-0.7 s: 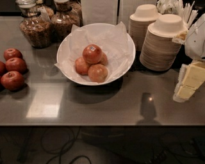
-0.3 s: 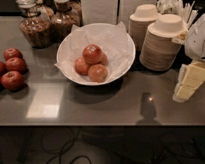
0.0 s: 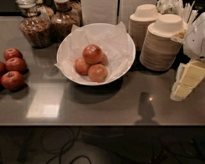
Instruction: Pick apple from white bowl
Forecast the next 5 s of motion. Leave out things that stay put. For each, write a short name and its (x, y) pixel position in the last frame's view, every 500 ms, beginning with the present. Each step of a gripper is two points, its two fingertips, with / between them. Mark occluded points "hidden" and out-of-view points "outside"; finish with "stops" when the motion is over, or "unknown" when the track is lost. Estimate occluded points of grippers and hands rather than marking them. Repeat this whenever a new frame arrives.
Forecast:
robot gripper: (175, 98)/(172, 39) (165, 94)/(162, 34) (154, 91)/(154, 31) (141, 88)/(145, 29) (126, 82)/(133, 26) (112, 79)/(116, 22) (104, 78)/(109, 22) (99, 78)/(106, 25) (93, 78)/(99, 30) (90, 77)/(94, 34) (90, 77)/(93, 36)

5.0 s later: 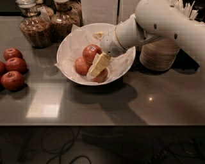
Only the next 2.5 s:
red apple with sticker: (93, 54) (93, 54) (92, 53) (92, 53) (95, 48) (99, 41)
robot gripper: (90, 77)/(93, 36) (87, 70)/(90, 42) (86, 64)/(88, 45) (86, 63)/(88, 45) (89, 58)/(91, 39) (93, 52)/(94, 31)

